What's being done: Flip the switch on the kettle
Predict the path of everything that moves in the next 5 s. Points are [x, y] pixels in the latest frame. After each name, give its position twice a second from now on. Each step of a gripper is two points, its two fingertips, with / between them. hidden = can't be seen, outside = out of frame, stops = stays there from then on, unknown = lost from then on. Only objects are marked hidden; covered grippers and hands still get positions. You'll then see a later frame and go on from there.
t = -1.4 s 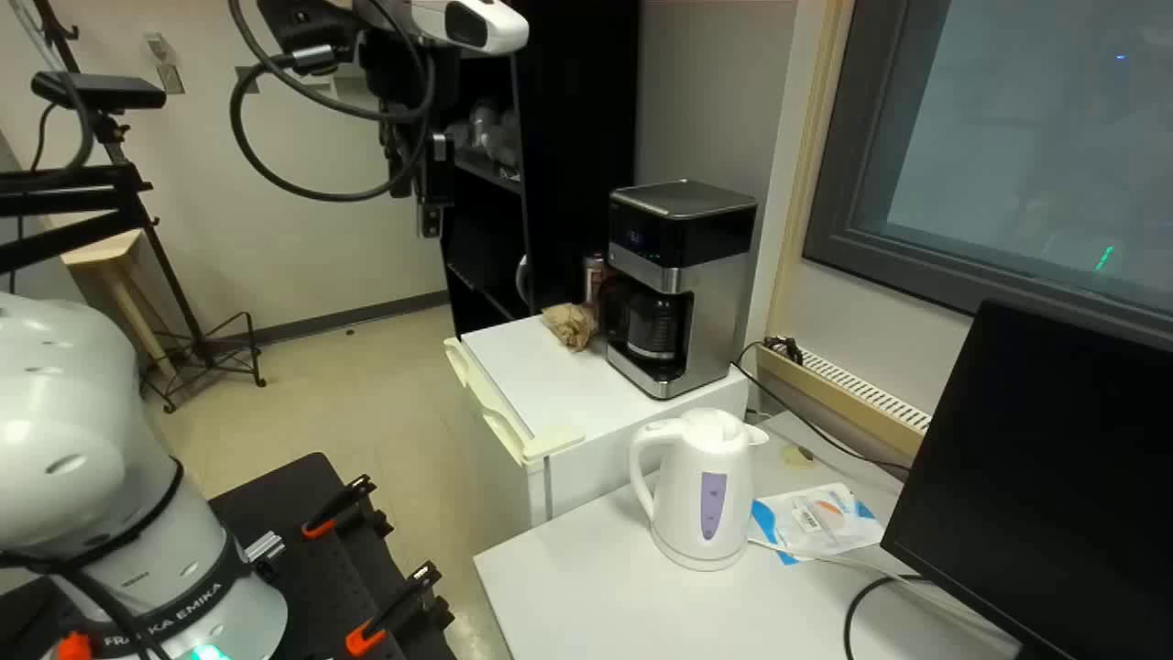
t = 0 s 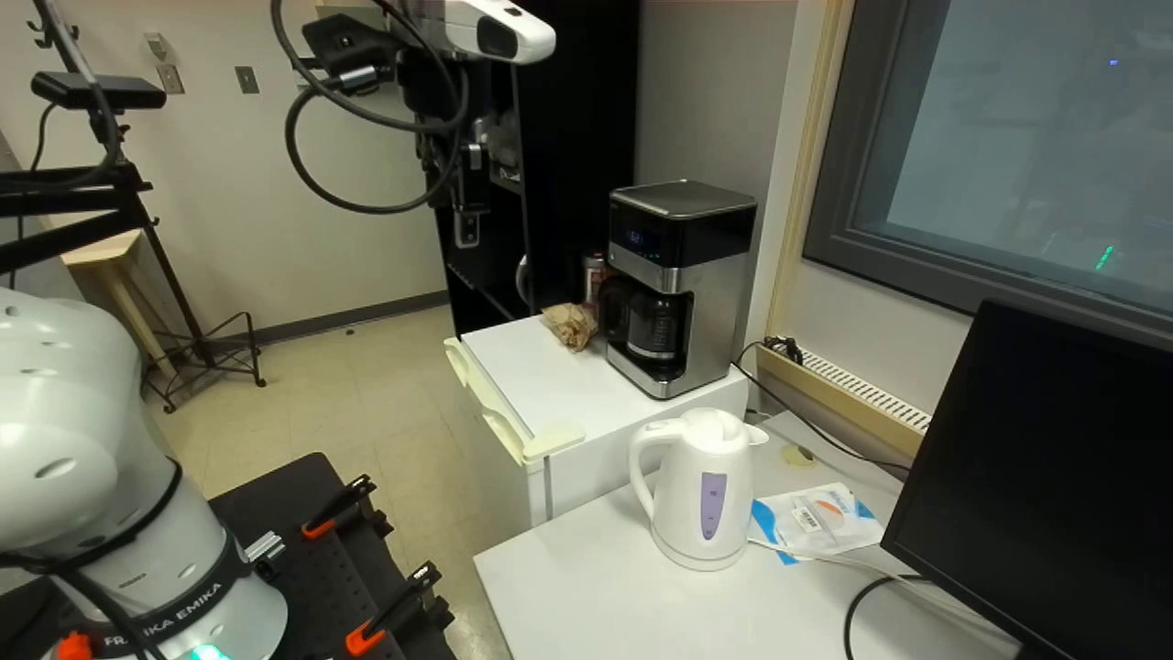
gripper: [469, 246]/[442, 211] [511, 266]/[483, 236] [536, 294]/[518, 275] [553, 323]/[551, 321] [572, 348]/[572, 347] [585, 366]/[585, 365] [600, 379]/[600, 379] [614, 389]/[614, 388] [630, 401]/[630, 400] [643, 410]/[643, 409] [655, 412]/[655, 412]

